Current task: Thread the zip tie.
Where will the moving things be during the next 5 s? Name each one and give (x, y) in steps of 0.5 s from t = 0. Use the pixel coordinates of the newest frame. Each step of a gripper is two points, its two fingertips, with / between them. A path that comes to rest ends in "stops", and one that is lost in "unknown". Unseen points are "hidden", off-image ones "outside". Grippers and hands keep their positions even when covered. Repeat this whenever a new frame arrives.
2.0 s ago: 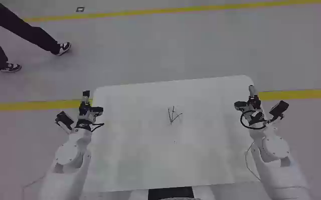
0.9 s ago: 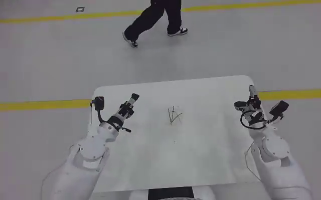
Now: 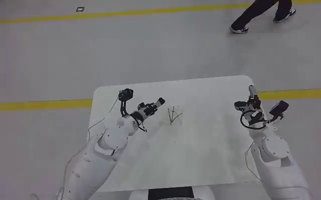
robot's left gripper: (143, 107)/(162, 100) (148, 110)/(169, 105) (154, 108)/(177, 107) (156, 109)/(179, 110) (159, 105)/(184, 110) (161, 105)/(185, 110) (158, 108)/(183, 117) (158, 109)/(183, 118) (160, 109)/(184, 119) (161, 109)/(185, 119) (162, 109)/(183, 117)

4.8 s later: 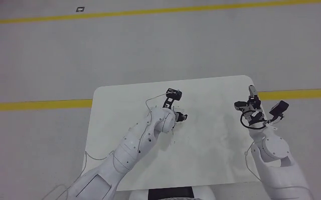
robot's left gripper: (161, 109)/(185, 118) (165, 109)/(180, 115) (167, 110)/(180, 115) (168, 112)/(177, 115) (168, 114)/(174, 116) (168, 114)/(174, 117) (171, 115)/(171, 115) (174, 120)/(175, 120) stops

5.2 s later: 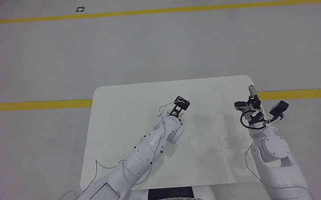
robot's left gripper: (173, 119)/(173, 119) (167, 112)/(167, 112) (157, 110)/(157, 110) (156, 109)/(157, 110) (155, 108)/(156, 108) (152, 110)/(152, 110) stops
robot's right gripper: (251, 87)/(236, 104) (251, 87)/(236, 104) (251, 87)/(236, 104) (251, 87)/(236, 104) (251, 87)/(236, 104) (251, 87)/(236, 104) (251, 87)/(236, 104) (206, 97)/(209, 113) (196, 100)/(202, 115) (178, 111)/(183, 127) (168, 115)/(170, 135)

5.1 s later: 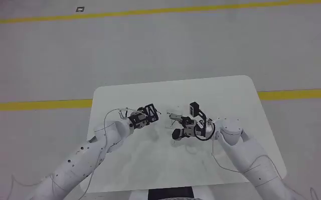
black zip tie: (153, 112) (153, 112) (153, 112) (153, 112) (153, 112) (153, 112) (153, 111) (154, 111) (154, 111) (155, 111) (160, 111)
robot's left gripper: (152, 110)/(152, 110) (152, 110)/(152, 110) (152, 110)/(152, 110) (152, 110)/(152, 110) (152, 110)/(152, 110) (152, 110)/(152, 110) (152, 110)/(152, 110) (152, 110)/(152, 110) (152, 110)/(152, 110) (152, 110)/(152, 110) (146, 98)/(155, 123)
robot's right gripper: (168, 115)/(170, 135) (163, 113)/(166, 133) (160, 113)/(164, 132) (159, 112)/(161, 127) (157, 114)/(158, 119) (157, 112)/(157, 114) (157, 111)/(157, 115) (157, 111)/(157, 114) (157, 112)/(157, 112) (157, 112)/(157, 112) (163, 112)/(163, 113)

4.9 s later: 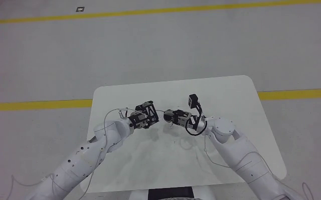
black zip tie: (159, 111) (165, 111) (169, 111) (173, 109) (175, 111) (174, 114) (171, 119) (170, 121) (165, 124) (162, 124) (160, 124)
robot's left gripper: (147, 100)/(155, 121) (145, 98)/(155, 124) (142, 99)/(155, 124) (142, 100)/(158, 123) (141, 103)/(156, 116) (147, 111)/(160, 120) (149, 120)/(152, 117) (147, 123)/(148, 118) (158, 131)/(153, 120) (161, 131)/(156, 119) (160, 131)/(155, 119)
robot's right gripper: (161, 112)/(161, 112) (166, 113)/(166, 113) (173, 113)/(173, 113) (175, 112)/(175, 112) (177, 115)/(177, 115) (177, 118)/(177, 118) (177, 123)/(177, 123) (175, 124)/(175, 124) (171, 126)/(171, 126) (168, 125)/(168, 126) (165, 125)/(165, 126)

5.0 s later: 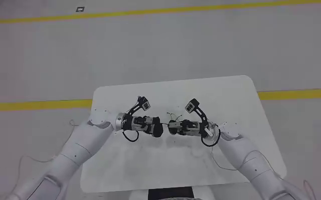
robot's left gripper: (160, 131)/(155, 119) (162, 128)/(161, 123) (163, 131)/(161, 125) (163, 130)/(162, 128) (163, 130)/(162, 129) (163, 130)/(163, 129) (163, 130)/(163, 129) (163, 129)/(163, 129) (162, 128)/(162, 128) (163, 128)/(163, 128) (156, 121)/(156, 121)
robot's right gripper: (165, 125)/(165, 126) (165, 127)/(165, 127) (167, 130)/(167, 131) (165, 129)/(165, 130) (165, 130)/(164, 130) (164, 130)/(164, 131) (163, 131)/(163, 131) (163, 131)/(162, 131) (166, 126)/(164, 130) (179, 119)/(168, 132) (179, 119)/(169, 132)

